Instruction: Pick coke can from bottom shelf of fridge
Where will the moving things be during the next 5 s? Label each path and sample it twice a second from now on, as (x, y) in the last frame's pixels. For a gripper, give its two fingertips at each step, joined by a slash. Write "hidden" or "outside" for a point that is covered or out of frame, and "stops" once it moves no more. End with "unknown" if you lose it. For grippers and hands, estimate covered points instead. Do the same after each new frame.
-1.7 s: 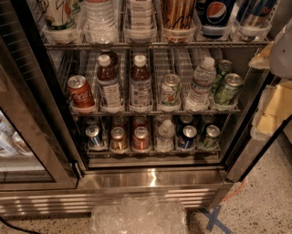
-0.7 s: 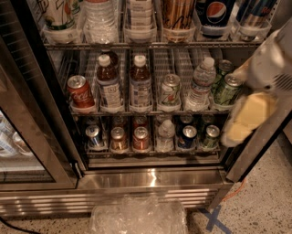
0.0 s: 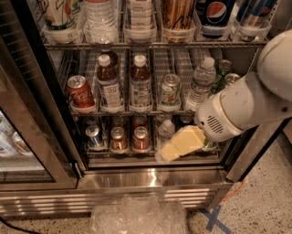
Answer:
robot gripper: (158, 159)/(194, 119) (154, 154)/(192, 116) (139, 157)/(179, 122) (119, 163)/(159, 133) (109, 164)/(151, 140) (106, 161)/(149, 145) (102, 159)/(147, 150) (108, 165)/(152, 160) (114, 179)/(162, 170) (104, 170)/(154, 166) (106, 168)/(156, 165)

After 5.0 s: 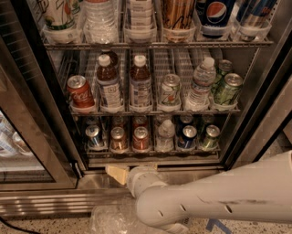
red coke can: (141, 139) (141, 139) (141, 139) (141, 139) (141, 139) (141, 139) (141, 139) (142, 139) (144, 138) (145, 138) (145, 135)
robot gripper: (106, 168)/(156, 165) (110, 163)/(157, 159) (114, 159)/(157, 156) (119, 155)/(157, 153) (125, 152)/(156, 151) (126, 146)/(155, 144) (128, 140)/(156, 139) (129, 136)/(156, 135) (132, 134)/(157, 133) (134, 132)/(156, 133) (135, 129)/(157, 130)

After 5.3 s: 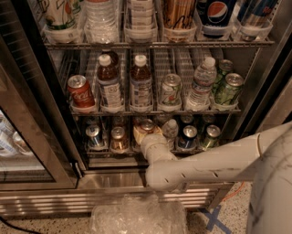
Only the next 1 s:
red coke can: (146, 132) (141, 135) (135, 141)
robot gripper: (135, 127)/(157, 127) (129, 127)/(153, 125) (123, 136)/(147, 131)

